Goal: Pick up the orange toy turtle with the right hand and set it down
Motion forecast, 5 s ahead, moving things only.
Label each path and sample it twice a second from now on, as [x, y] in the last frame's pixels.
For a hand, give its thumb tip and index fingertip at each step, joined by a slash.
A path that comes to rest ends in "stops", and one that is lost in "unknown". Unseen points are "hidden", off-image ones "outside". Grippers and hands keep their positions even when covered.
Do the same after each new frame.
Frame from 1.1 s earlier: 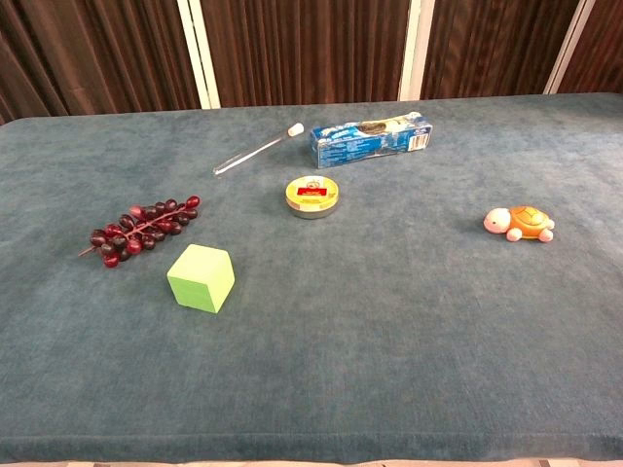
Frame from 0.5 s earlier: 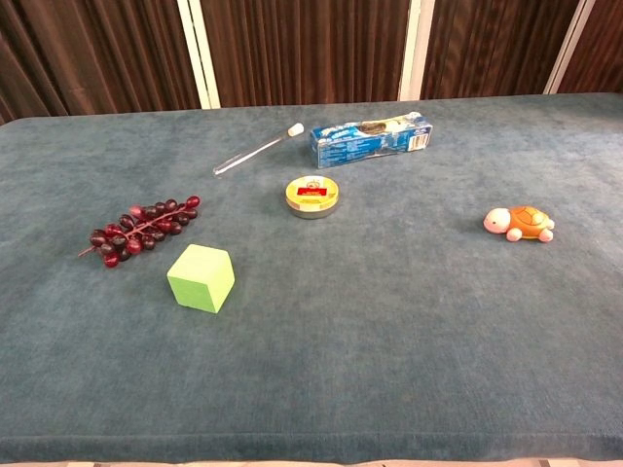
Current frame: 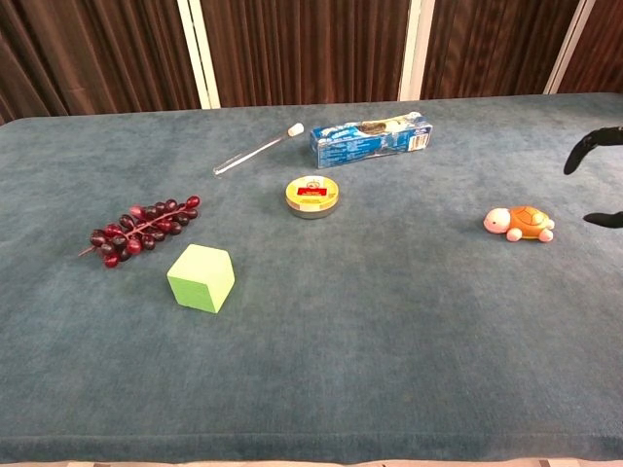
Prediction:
orange toy turtle: [520, 223] [520, 223] [518, 220] [520, 218] [522, 220] [522, 226] [522, 226] [525, 220] [533, 222] [533, 228] [531, 234]
right robot hand: [584, 218]/[567, 172] [540, 226]/[527, 190] [526, 225]/[518, 202] [525, 219]/[520, 204] [532, 231]/[519, 186] [535, 249]/[517, 174] [528, 243]/[523, 206] [525, 232]/[532, 209] [523, 233]/[547, 216] [566, 235]/[564, 182] [613, 233]/[587, 131]

